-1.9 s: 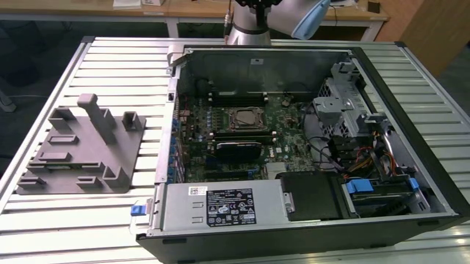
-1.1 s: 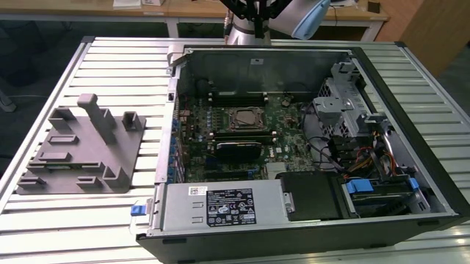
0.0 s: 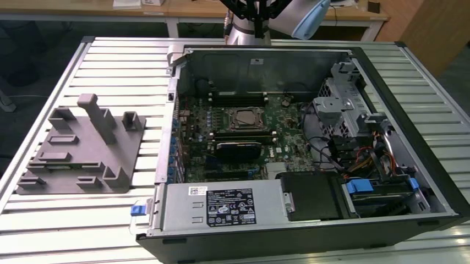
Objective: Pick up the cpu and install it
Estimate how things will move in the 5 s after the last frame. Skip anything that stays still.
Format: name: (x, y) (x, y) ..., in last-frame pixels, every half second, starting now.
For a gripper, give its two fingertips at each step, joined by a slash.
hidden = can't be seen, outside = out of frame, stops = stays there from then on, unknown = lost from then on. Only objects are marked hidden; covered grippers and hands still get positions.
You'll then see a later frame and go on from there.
gripper: (259, 35)/(259, 35) (260, 39)/(260, 39) (260, 42)/(259, 42) (259, 43)/(259, 43) (252, 44)/(251, 44) (245, 45)/(244, 45) (244, 45)/(244, 44) (244, 46)/(244, 46) (244, 49)/(244, 49) stops

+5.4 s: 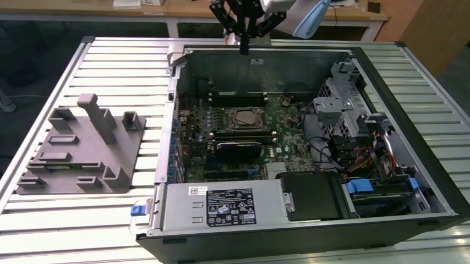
gripper: (244, 52)/(243, 52) (244, 53)/(243, 53) (243, 53)/(243, 53) (243, 55)/(243, 55) (243, 58)/(243, 58) (243, 60)/(243, 60) (243, 63)/(242, 63) (243, 65)/(242, 65) (242, 67)/(242, 67) (242, 70)/(242, 70) (242, 73)/(241, 73)

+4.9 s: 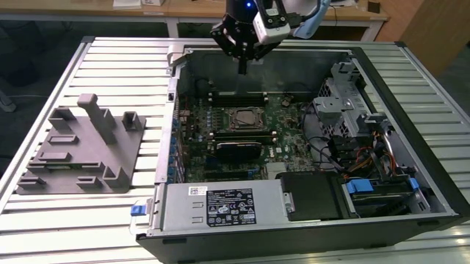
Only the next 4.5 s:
gripper: (242, 72)/(242, 72) (241, 76)/(241, 76) (241, 78)/(241, 78) (241, 80)/(241, 80) (241, 82)/(241, 82) (241, 83)/(241, 83) (241, 85)/(240, 85) (241, 87)/(241, 87) (243, 88)/(242, 88) (245, 89)/(245, 89)

